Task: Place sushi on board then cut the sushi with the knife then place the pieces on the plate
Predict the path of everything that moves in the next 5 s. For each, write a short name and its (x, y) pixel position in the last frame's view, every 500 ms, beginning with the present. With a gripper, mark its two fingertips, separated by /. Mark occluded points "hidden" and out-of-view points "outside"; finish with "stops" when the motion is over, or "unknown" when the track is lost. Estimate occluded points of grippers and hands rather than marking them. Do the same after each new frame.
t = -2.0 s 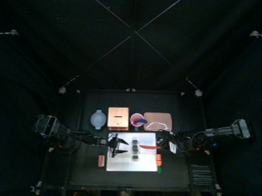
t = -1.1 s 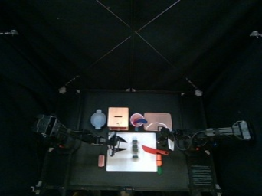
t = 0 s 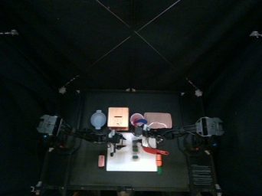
dark green sushi piece: (135, 142) (135, 142) (135, 143) (141, 135) (147, 128) (152, 122) stops
robot's right gripper: (138, 142)/(139, 134) (137, 145)/(137, 136) (136, 145)/(137, 137) (142, 143)/(142, 138) (151, 135)/(152, 130) (152, 125)/(156, 120) (152, 127)/(156, 120) (146, 142)/(148, 134) (140, 149)/(141, 140) (138, 150)/(139, 141) (138, 150)/(139, 141)

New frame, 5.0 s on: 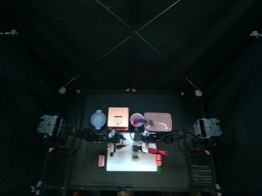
dark green sushi piece: (135, 147) (135, 147) (135, 147) (141, 142) (146, 137) (157, 123) stops
robot's right gripper: (138, 150)/(139, 141) (138, 150)/(139, 141) (137, 151)/(138, 142) (137, 149)/(137, 144) (146, 140)/(147, 135) (157, 126)/(159, 122) (159, 127)/(163, 120) (154, 135)/(156, 126) (144, 148)/(143, 139) (139, 155)/(139, 145) (138, 155)/(137, 145)

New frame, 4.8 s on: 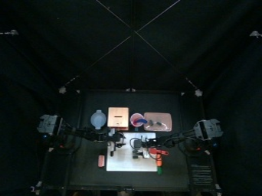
dark green sushi piece: (135, 153) (139, 148) (142, 144) (147, 139) (157, 132) (166, 124) (167, 125) stops
robot's right gripper: (139, 155)/(138, 145) (137, 155)/(137, 146) (138, 153)/(137, 147) (149, 141)/(149, 136) (162, 127)/(164, 123) (167, 126)/(170, 121) (166, 126)/(170, 120) (154, 138)/(155, 131) (144, 154)/(144, 145) (139, 160)/(139, 151) (137, 161)/(137, 153)

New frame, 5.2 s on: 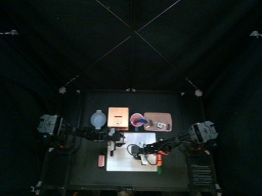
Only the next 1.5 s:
dark green sushi piece: (136, 158) (148, 140) (158, 120) (160, 116)
robot's right gripper: (137, 160)/(137, 154) (148, 145)/(148, 139) (159, 124)/(161, 120) (162, 119)/(165, 113)

